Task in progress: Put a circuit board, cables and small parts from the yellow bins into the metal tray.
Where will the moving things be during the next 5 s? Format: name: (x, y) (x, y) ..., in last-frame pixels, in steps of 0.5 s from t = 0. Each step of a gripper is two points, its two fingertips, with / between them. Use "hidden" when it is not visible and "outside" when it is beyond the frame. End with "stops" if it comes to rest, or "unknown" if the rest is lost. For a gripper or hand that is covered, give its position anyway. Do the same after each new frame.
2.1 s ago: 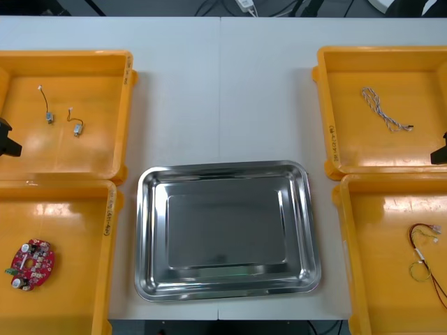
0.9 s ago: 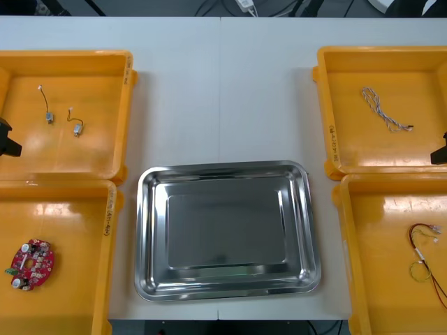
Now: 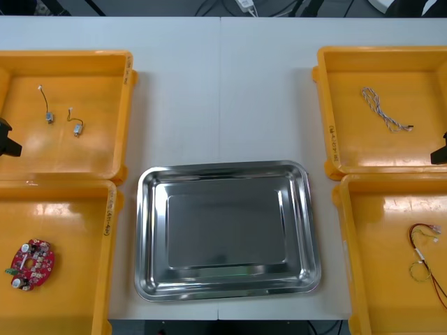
robot's left gripper: (20, 153)/outside (20, 153)/outside (20, 153)/outside (20, 153)/outside (23, 165)/outside (25, 164)/outside (7, 157)/outside outside outside outside outside
robot's right gripper: (431, 161)/outside (431, 161)/outside (431, 161)/outside (431, 161)/outside (431, 161)/outside (431, 165)/outside (423, 194)/outside (423, 225)/(445, 218) (404, 238)/(425, 230) (407, 246)/(428, 237) (400, 250)/(421, 242)

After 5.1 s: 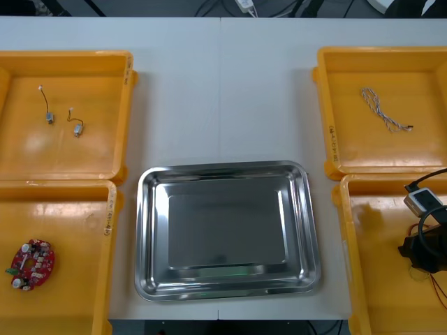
red round circuit board: (31, 265) (31, 265) (31, 265) (31, 265) (30, 269) (29, 274) (24, 268) (17, 255) (10, 242) (32, 221) (61, 205)
red, black and yellow wire harness: (427, 262) (426, 263) (426, 265) (427, 262) hidden hidden hidden hidden (446, 170) (433, 165) (420, 161)
robot's left gripper: outside outside (12, 246)/outside (16, 266)/(0, 292) (19, 267)/(2, 292) (12, 277)/(10, 281) (13, 276)/(11, 280) (17, 267)/(15, 270) outside (8, 204)/(4, 206) (50, 189)/(46, 190)
robot's right gripper: (400, 250)/(421, 242) (402, 253)/(420, 246) (411, 251)/(411, 250) (413, 249)/(414, 249) (431, 230)/(432, 230) outside outside outside outside (437, 157)/(438, 157) (411, 144)/(412, 144)

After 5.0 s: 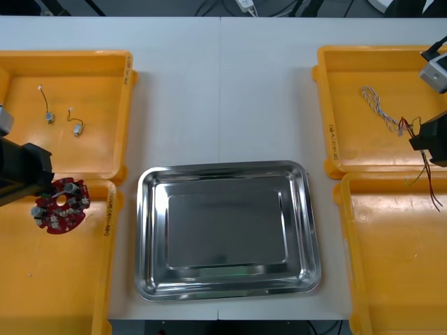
red round circuit board: (61, 205) (102, 205) (141, 218) (170, 233) (187, 243) (192, 253) (192, 255) (195, 253) stops
red, black and yellow wire harness: (420, 161) (403, 164) (391, 165) (387, 165) (386, 166) stops
robot's left gripper: (50, 189)/(46, 190) (89, 183)/(85, 184) (134, 197)/(131, 198) (162, 214)/(158, 214) (181, 223)/(178, 223) (184, 232)/(180, 233) (184, 235)/(181, 235) (186, 233)/(179, 235) (195, 231)/(173, 236) (199, 233)/(176, 238) (194, 196)/(170, 201)
robot's right gripper: (411, 144)/(412, 144) (390, 153)/(390, 152) (378, 148)/(378, 148) (374, 150)/(374, 150) stops

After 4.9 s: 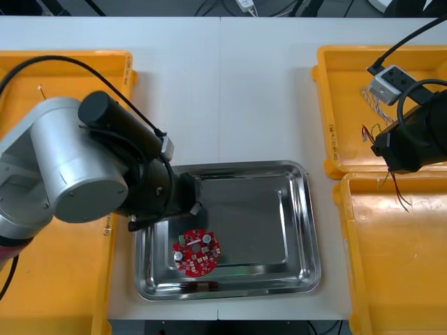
red, black and yellow wire harness: (386, 166) (370, 171) hidden hidden hidden hidden hidden hidden hidden hidden hidden
robot's left gripper: (199, 205)/(175, 210) (166, 171)/(141, 177) (130, 143)/(105, 150) (92, 124)/(66, 127) (57, 110)/(32, 113) (43, 100)/(18, 103) (40, 105)/(16, 108) (53, 110)/(32, 114) (60, 111)/(39, 115) (60, 116)/(39, 118) (62, 118)/(41, 120)
robot's right gripper: (373, 150)/(374, 149) (356, 157)/(357, 156) (310, 188)/(311, 188) (286, 215)/(286, 214) (274, 241)/(274, 241) (278, 246)/(278, 246) (266, 255)/(266, 254) (265, 253)/(265, 253) (265, 256)/(265, 256) (267, 258)/(266, 233) (272, 261)/(271, 236)

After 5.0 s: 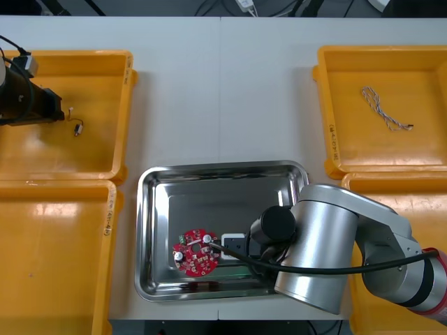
robot's left gripper: (62, 118)/(41, 120) (56, 118)/(51, 119) (56, 120)/(52, 120) (46, 122)/(41, 122) (43, 116)/(38, 116) (61, 114)/(56, 114) (91, 123)/(86, 124) (138, 137)/(132, 138) (155, 165)/(150, 166) (168, 184)/(163, 185) (175, 191)/(171, 191)
robot's right gripper: (272, 261)/(271, 236) (276, 263)/(276, 237) (284, 240)/(287, 213) (303, 185)/(312, 160) (363, 125)/(380, 105) (414, 104)/(433, 86) (435, 109)/outside (409, 103)/(428, 93) (387, 106)/(404, 97) (376, 118)/(392, 109) (372, 119)/(388, 110)

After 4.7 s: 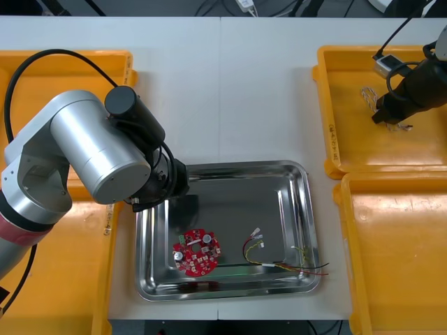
white twisted cable bundle: (383, 111) (383, 111) (384, 111) (386, 108) (395, 90) (370, 98) (337, 113) (306, 131) (282, 160) (263, 179) (259, 189)
robot's left gripper: (171, 189)/(167, 190) (176, 191)/(171, 191) (187, 188)/(164, 192) (188, 187)/(166, 192) (178, 169)/(154, 173) (143, 139)/(119, 142) (112, 123)/(87, 126) (89, 122)/(67, 120) (78, 120)/(56, 119) (76, 118)/(55, 117) (78, 115)/(57, 114)
robot's right gripper: (374, 121)/(390, 112) (371, 119)/(387, 110) (378, 115)/(379, 114) (378, 112)/(378, 112) (389, 91)/(389, 91) (400, 77)/(401, 77) (354, 99)/(355, 98) (311, 132)/(311, 132) (288, 160)/(288, 159) (268, 178)/(268, 178) (261, 186)/(261, 186)

